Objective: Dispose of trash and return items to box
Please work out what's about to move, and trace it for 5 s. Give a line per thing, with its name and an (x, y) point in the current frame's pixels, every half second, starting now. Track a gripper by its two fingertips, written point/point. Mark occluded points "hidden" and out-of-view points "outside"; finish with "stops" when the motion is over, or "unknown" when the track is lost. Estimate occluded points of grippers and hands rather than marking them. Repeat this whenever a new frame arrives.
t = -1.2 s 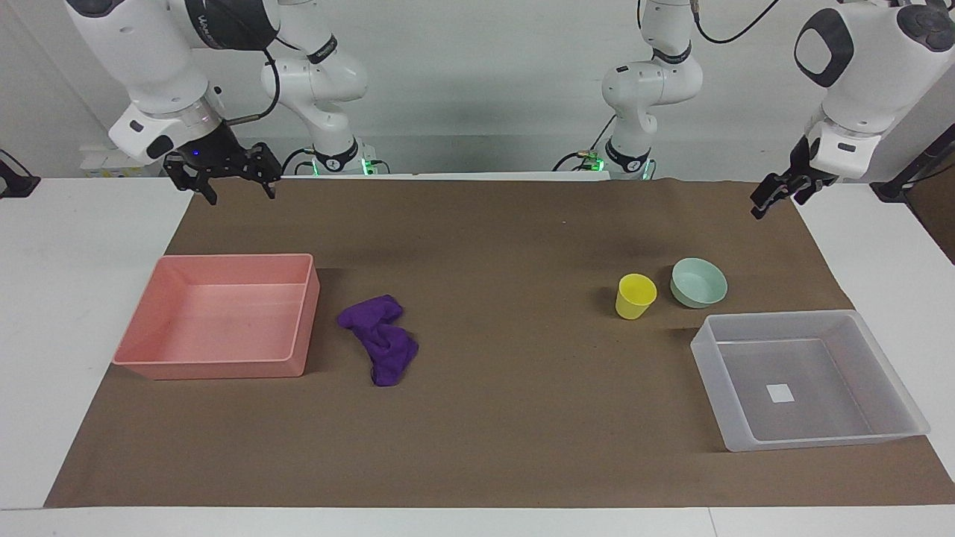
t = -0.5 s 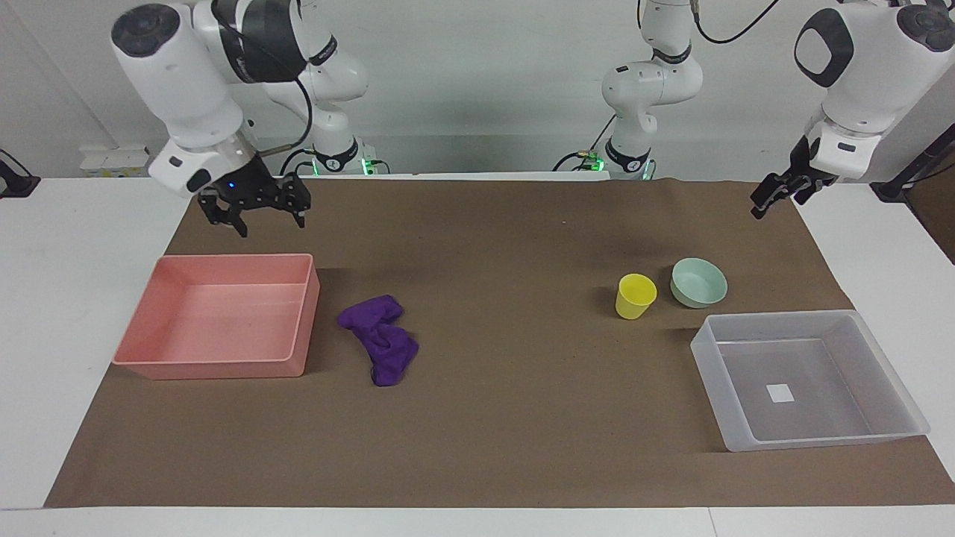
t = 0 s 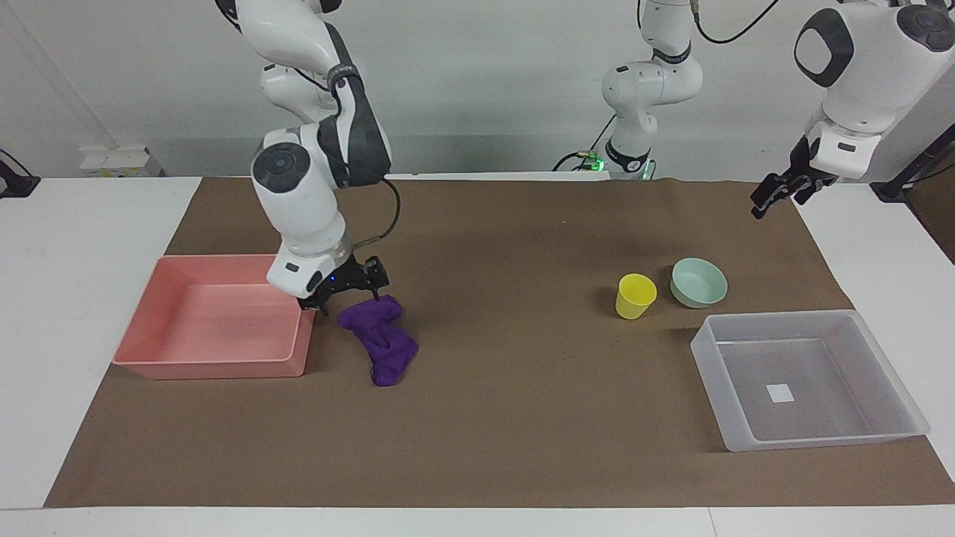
purple cloth: (380, 339) (382, 340) (382, 340) (360, 323) (283, 290) (243, 296) (263, 317) stops
pale green bowl: (698, 282) (698, 282) (698, 282) (698, 282) (698, 282) (699, 285) (714, 291) (747, 306) (767, 351) (755, 374) (755, 374)
robot's left gripper: (760, 214)/(799, 200) (755, 215)/(795, 202) (729, 263)/(772, 252) (702, 283)/(743, 274) (708, 279)/(744, 269) (702, 290)/(719, 285) (736, 277)/(737, 276) (760, 303)/(761, 303) (786, 352)/(788, 352) (771, 369)/(778, 365) (770, 372)/(798, 356)
robot's right gripper: (329, 313)/(375, 299) (355, 338)/(396, 324) (370, 332)/(382, 328) (345, 299)/(349, 298) (254, 258)/(259, 257) (234, 280)/(238, 279) (246, 306)/(257, 304) (233, 299)/(277, 293) (240, 254)/(290, 247) (230, 211)/(282, 204) (231, 198)/(282, 191)

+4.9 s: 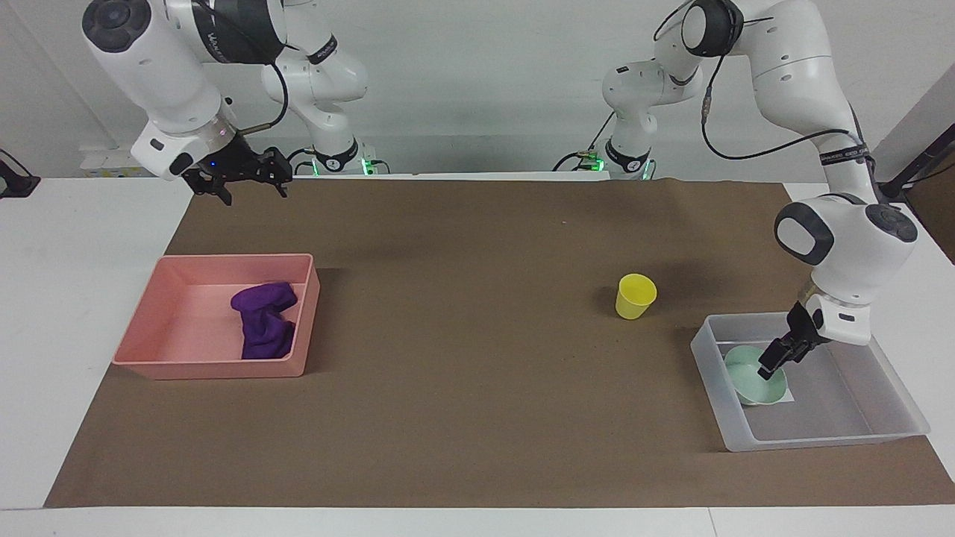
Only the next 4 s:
yellow cup: (636, 295) (636, 295) (636, 295) (640, 294) (678, 313) (776, 356) (766, 366) stops
robot's left gripper: (768, 374)/(795, 358) (719, 310)/(757, 299) (646, 291)/(681, 283) (653, 292)/(657, 290) (689, 305)/(690, 304) (794, 346)/(795, 345) (773, 356)/(775, 353) (775, 339)/(797, 318) (771, 240)/(813, 231)

